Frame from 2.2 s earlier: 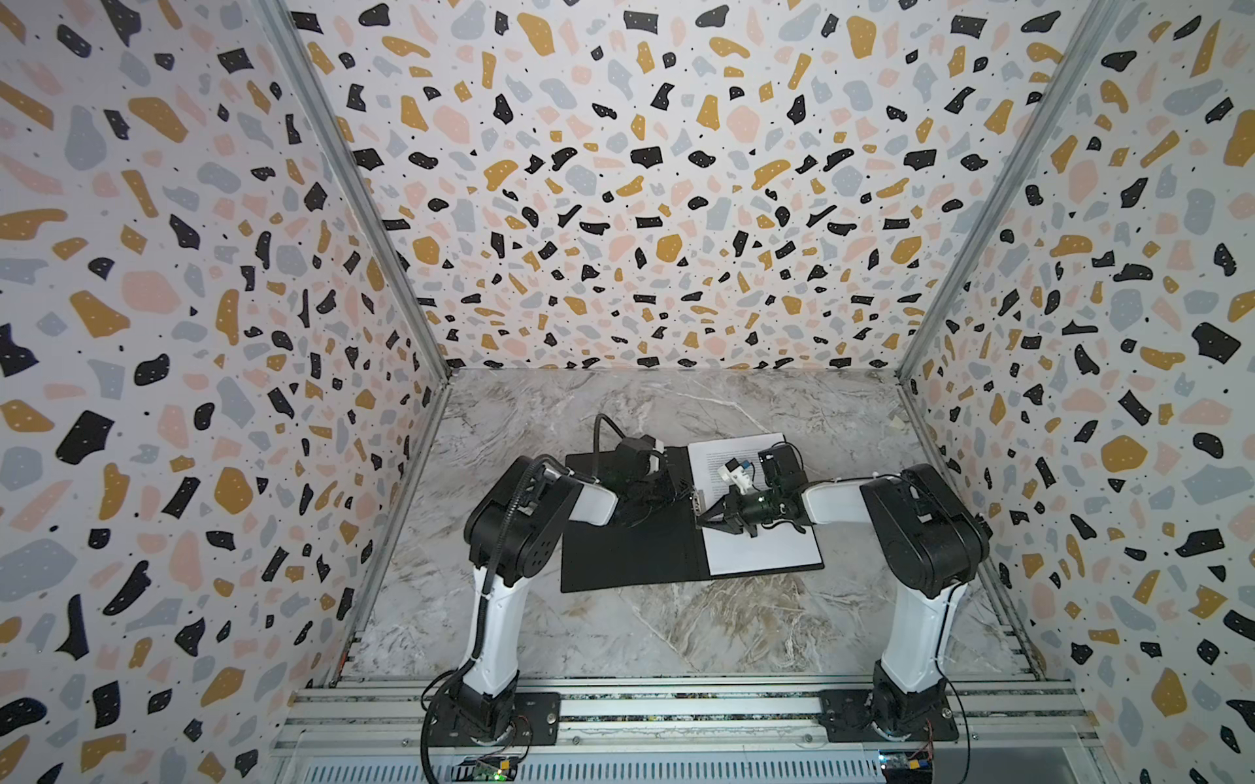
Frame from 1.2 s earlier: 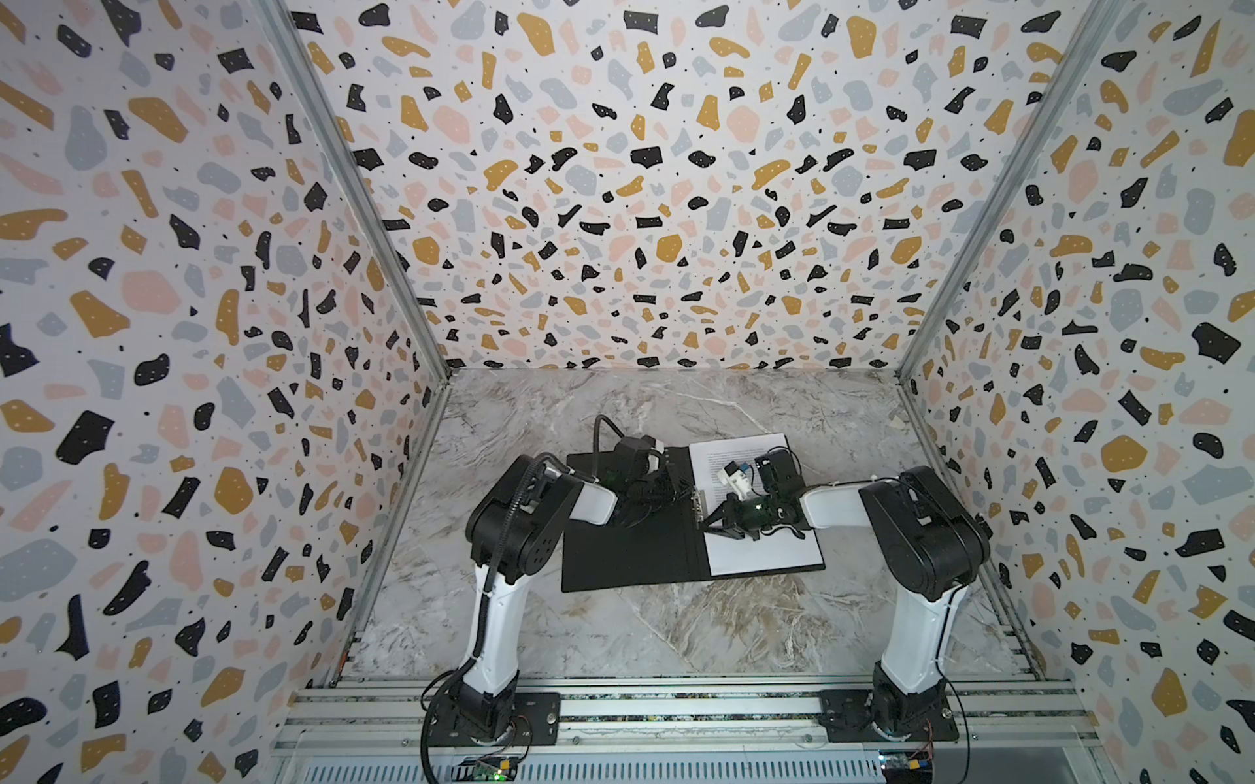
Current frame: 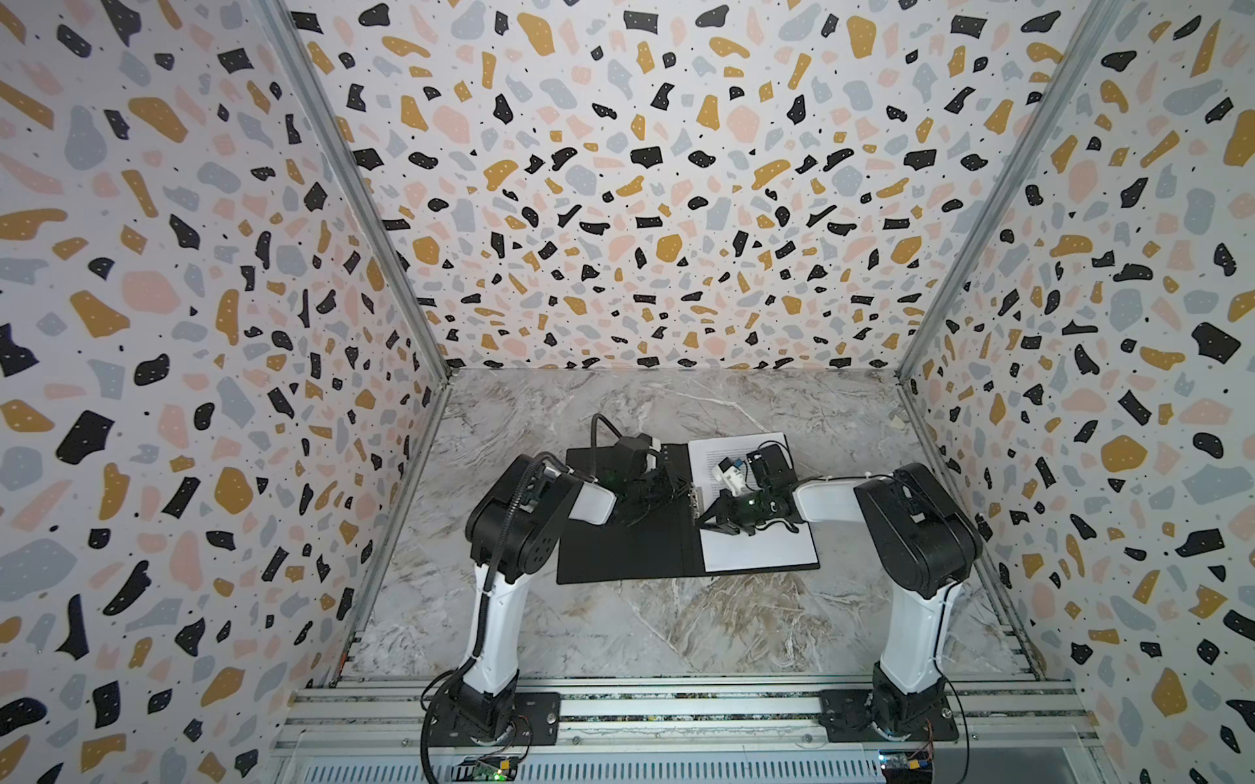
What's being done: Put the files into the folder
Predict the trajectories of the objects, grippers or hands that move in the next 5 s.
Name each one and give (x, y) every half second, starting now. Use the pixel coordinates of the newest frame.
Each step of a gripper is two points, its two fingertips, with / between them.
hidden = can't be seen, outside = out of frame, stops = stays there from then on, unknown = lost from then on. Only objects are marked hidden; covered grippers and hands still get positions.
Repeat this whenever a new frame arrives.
left gripper: (686, 492)/(680, 474) (686, 492)/(680, 474) (686, 492)/(680, 474) (686, 492)/(680, 474) (688, 490)/(682, 473) (696, 483)/(692, 469) (704, 475)/(702, 464) (710, 468)/(710, 460) (708, 466)/(708, 459) (694, 472)/(692, 463) (684, 486)/(680, 475)
right gripper: (696, 527)/(698, 519) (694, 527)/(696, 519) (695, 528)/(695, 517) (696, 529)/(693, 515) (702, 528)/(698, 512) (731, 521)/(727, 506) (759, 513)/(755, 501) (783, 510)/(779, 498) (784, 519)/(780, 510) stops

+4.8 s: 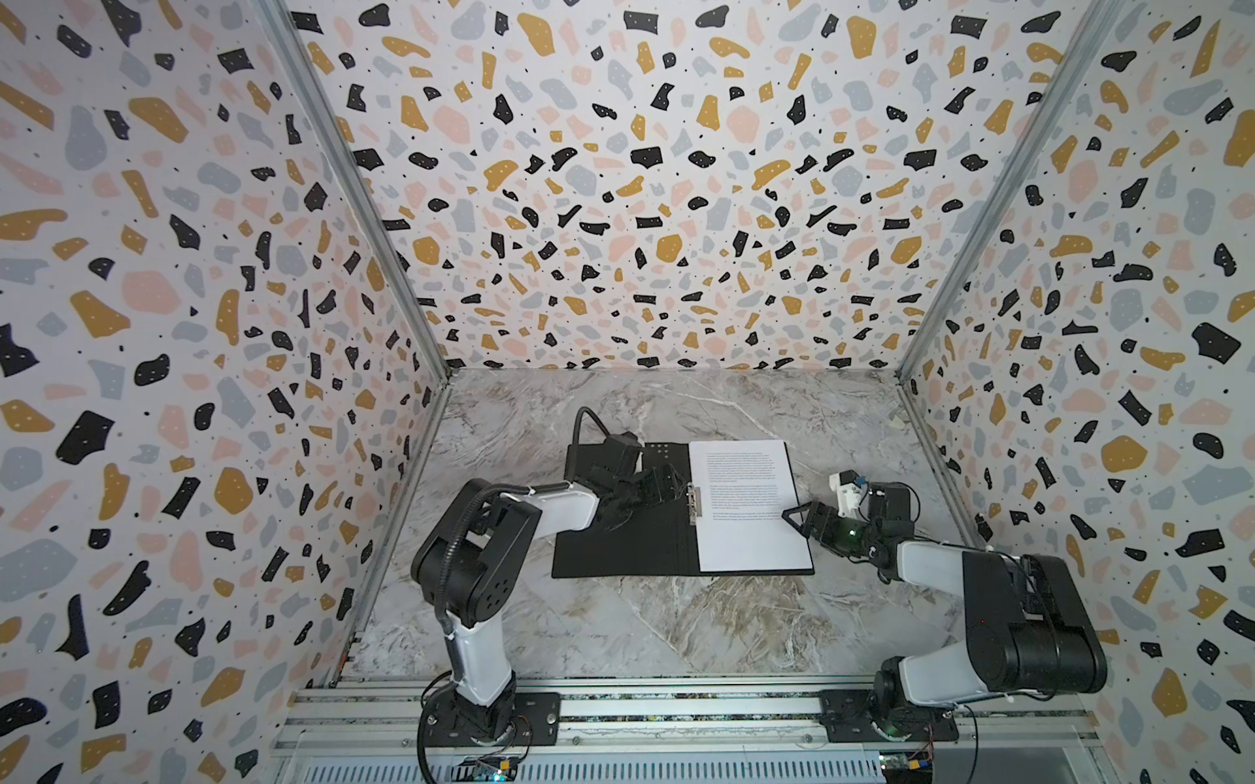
orange folder with black lining: (682, 510) (678, 510) (675, 510) (667, 508) (663, 508) (659, 507) stops
white printed paper: (747, 506) (744, 509) (741, 510) (735, 510) (731, 510) (728, 510) stops
left gripper: (680, 486)/(677, 474) (690, 486)/(686, 476) (696, 468)/(692, 459) (700, 457)/(696, 447) (700, 457)/(694, 447) (674, 475)/(666, 463) (639, 520)/(631, 509) (602, 551)/(595, 541) (600, 544)/(590, 534) stops
right gripper: (786, 519)/(782, 512) (785, 523)/(782, 513) (784, 525)/(780, 515) (780, 527)/(777, 517) (778, 525)/(775, 515) (776, 530)/(771, 520) (775, 535)/(769, 525) stops

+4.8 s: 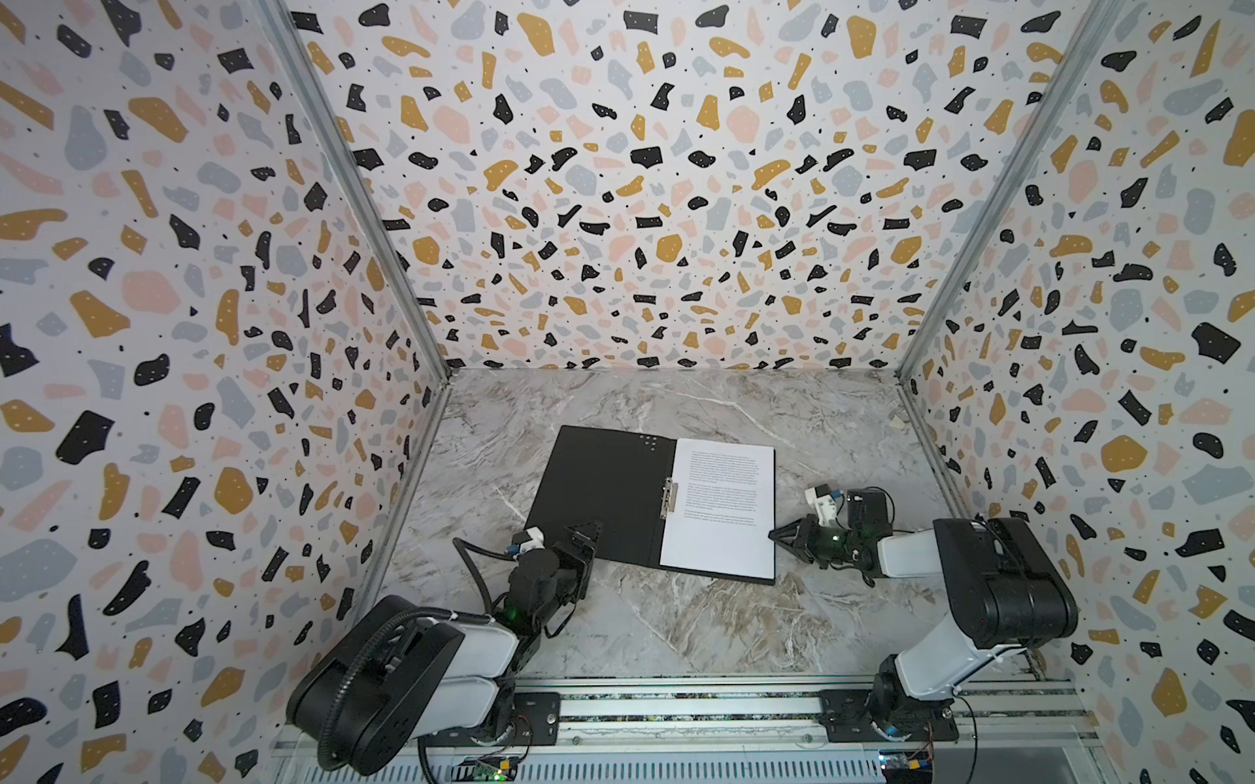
orange folder with black lining: (653, 504) (651, 502) (648, 499) (645, 493) (651, 481) (669, 476) (700, 484) (698, 480) (701, 474) (707, 486) (708, 490)
left gripper: (596, 539)/(584, 529) (595, 541)/(583, 531) (594, 542)/(582, 533) (596, 534)/(584, 527) (616, 537)/(602, 526) (652, 557)/(639, 542) (704, 570)/(691, 554) (742, 580)/(729, 563) (782, 601)/(768, 580) (795, 612)/(781, 589) (774, 604)/(758, 573)
right gripper: (773, 541)/(769, 531) (770, 540)/(767, 531) (768, 539)/(764, 531) (764, 536)/(762, 529) (761, 528)/(759, 522) (758, 519)/(756, 514) (757, 514)/(755, 508) (758, 512)/(757, 506) (767, 510)/(765, 504) (772, 510)/(771, 502) (775, 508)/(775, 499)

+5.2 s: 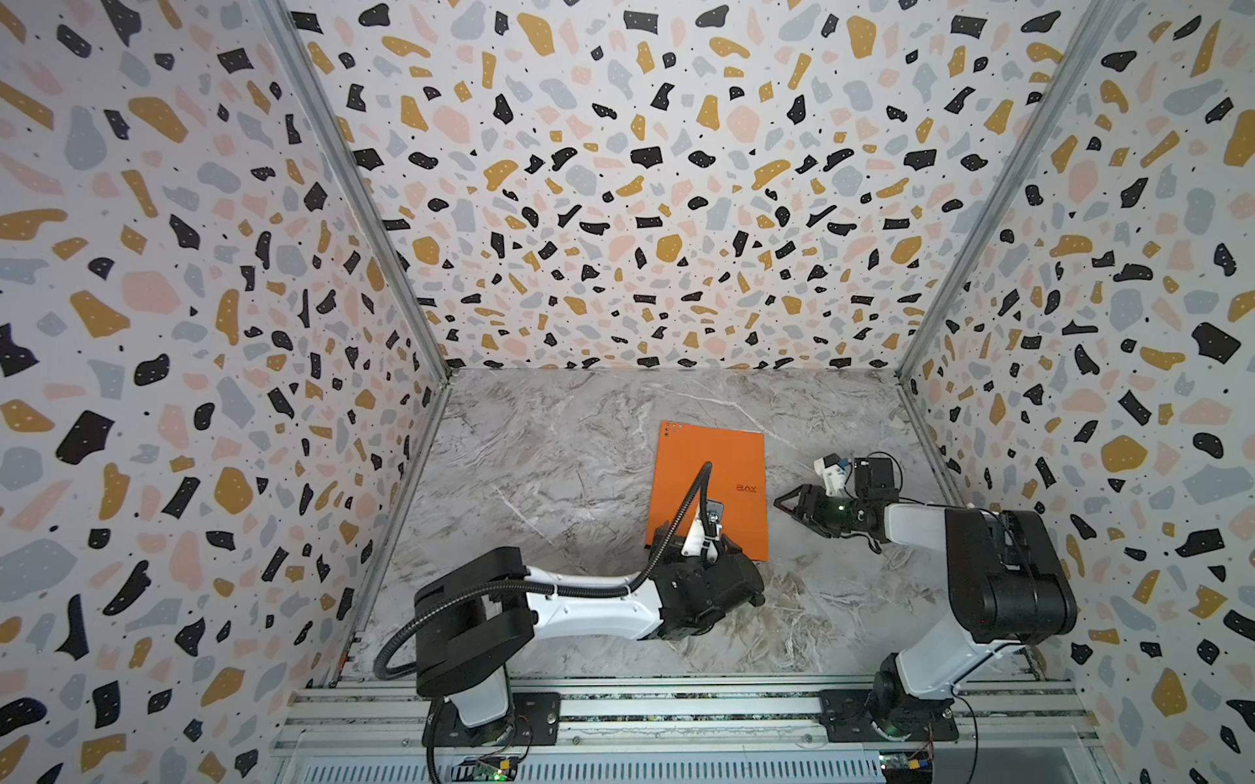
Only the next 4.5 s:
left gripper: (763, 600)/(745, 564) (718, 572)/(694, 546) (674, 545)/(642, 528) (630, 517)/(590, 510) (610, 515)/(566, 511) (589, 506)/(544, 506) (561, 498)/(513, 499) (535, 490)/(481, 493) (520, 491)/(472, 495) (518, 486)/(471, 492)
right gripper: (777, 508)/(777, 498) (796, 517)/(798, 498) (816, 527)/(820, 499) (835, 537)/(841, 500) (829, 522)/(839, 486) (826, 515)/(836, 479) (820, 514)/(826, 476) stops

